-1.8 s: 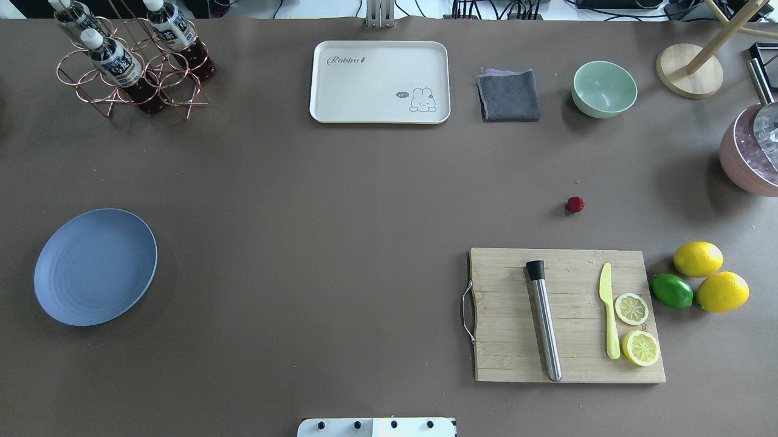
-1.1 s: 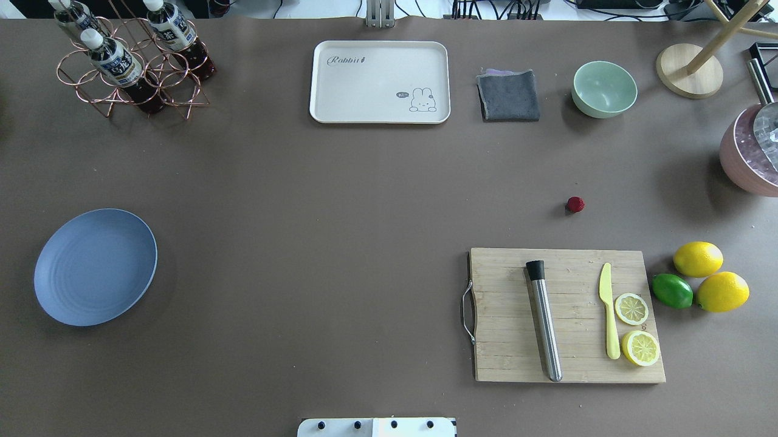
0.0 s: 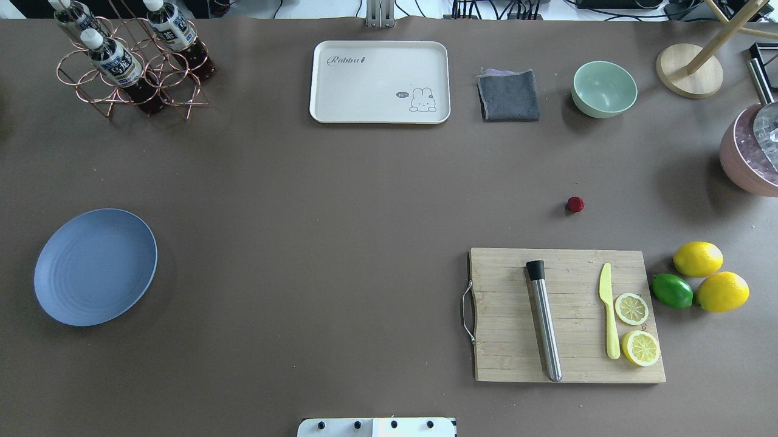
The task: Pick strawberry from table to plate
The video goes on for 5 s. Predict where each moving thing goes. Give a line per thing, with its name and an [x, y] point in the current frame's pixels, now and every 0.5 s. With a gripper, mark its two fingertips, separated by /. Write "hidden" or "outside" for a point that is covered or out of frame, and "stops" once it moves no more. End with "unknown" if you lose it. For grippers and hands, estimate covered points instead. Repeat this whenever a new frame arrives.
robot's left gripper: outside outside outside outside outside outside outside outside outside outside outside/[8, 206]

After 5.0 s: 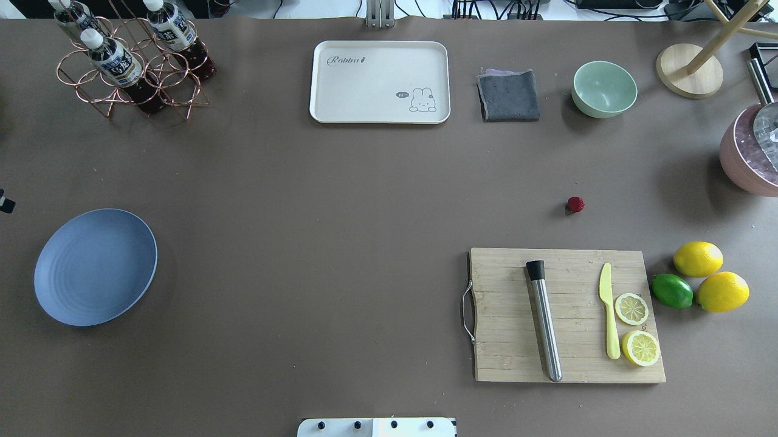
blue plate: [96, 267] [96, 267] [96, 267] [96, 267] [143, 253] [206, 234] [270, 217] [364, 230] [370, 235] stops
robot's left gripper: outside/[10, 207] [17, 227]/[55, 229] [33, 236]/[62, 237] [49, 247]/[72, 249] [58, 256]/[62, 256] [96, 241]/[98, 240] [217, 224]/[219, 223] [310, 238]/[312, 237] [316, 246]/[318, 245] [314, 246]/[318, 245] [294, 238]/[320, 228]

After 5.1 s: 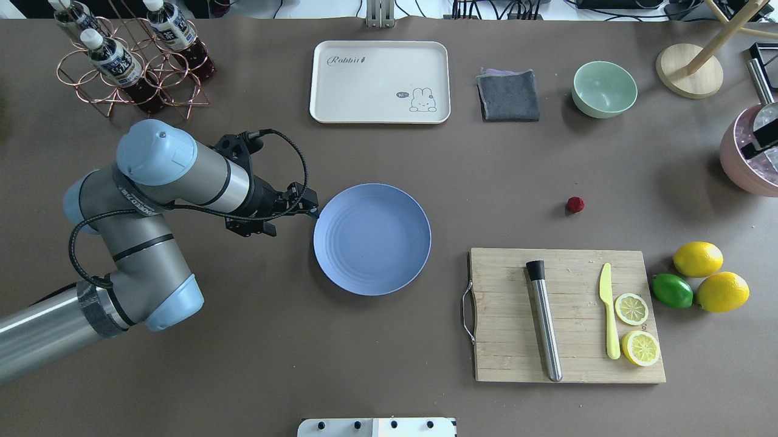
red strawberry: [575, 205] [575, 205] [575, 205] [575, 205] hidden hidden hidden hidden hidden hidden [373, 249]
robot's left gripper: [279, 231]/[315, 218] [227, 215]/[266, 207] [180, 188]/[220, 178] [158, 188]/[200, 179] [158, 189]/[199, 180] [156, 187]/[197, 177] [110, 172]/[151, 168] [55, 157]/[98, 159] [45, 157]/[88, 160] stops
robot's right gripper: [748, 155]/outside [623, 178]/[666, 177] [562, 204]/[602, 201] [556, 210]/[591, 205] [566, 208]/[579, 206] [550, 190]/[563, 187] [482, 203]/[496, 202] [397, 241]/[412, 241] [367, 255]/[383, 255] [365, 253]/[380, 252] [358, 243]/[395, 243]

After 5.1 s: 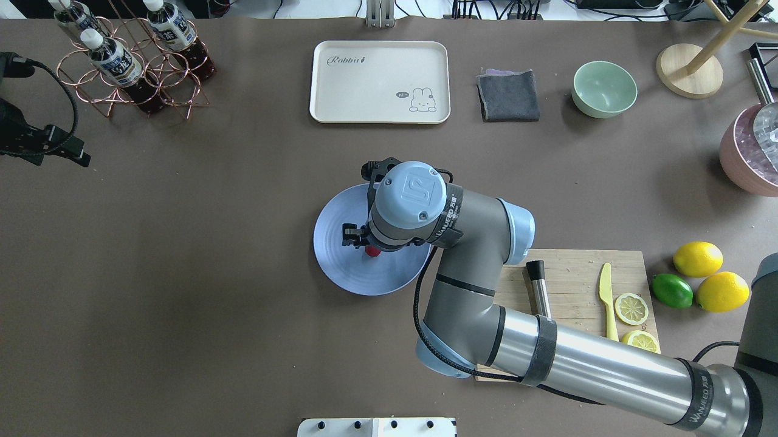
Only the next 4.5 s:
robot's left gripper: [39, 156]/[82, 159] outside/[5, 135] outside outside outside outside outside outside outside outside
robot's right gripper: [366, 230]/[412, 231] [509, 179]/[552, 176] [707, 152]/[751, 141] outside outside outside stops

